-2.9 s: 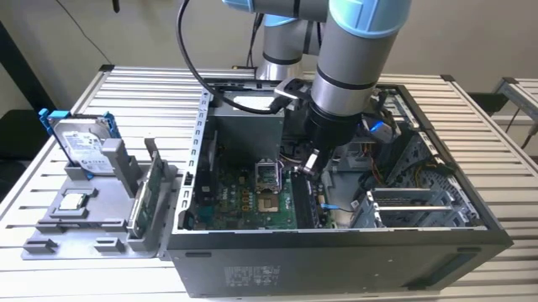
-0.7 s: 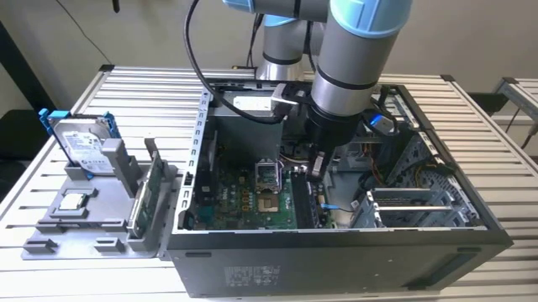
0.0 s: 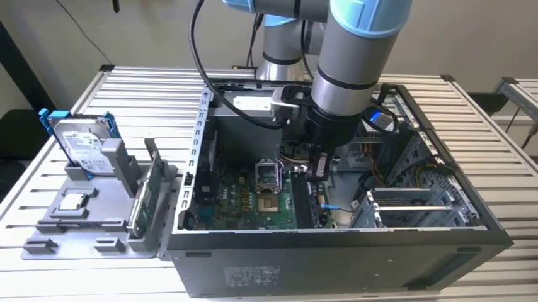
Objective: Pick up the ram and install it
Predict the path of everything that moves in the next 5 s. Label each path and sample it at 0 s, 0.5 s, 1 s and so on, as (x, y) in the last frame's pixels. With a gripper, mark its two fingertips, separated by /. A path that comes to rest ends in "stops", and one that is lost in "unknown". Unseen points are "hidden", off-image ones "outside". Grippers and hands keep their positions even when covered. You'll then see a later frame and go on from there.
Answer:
gripper: (312, 180)/(312, 181) (313, 180)/(313, 181) (313, 181)/(313, 181) (314, 181)/(314, 182) (315, 183)/(315, 184) (315, 186)/(315, 187) (314, 189)/(314, 189) (313, 191)/(313, 191) (312, 192)/(313, 193) (314, 188)/(314, 188) (315, 184)/(315, 184)

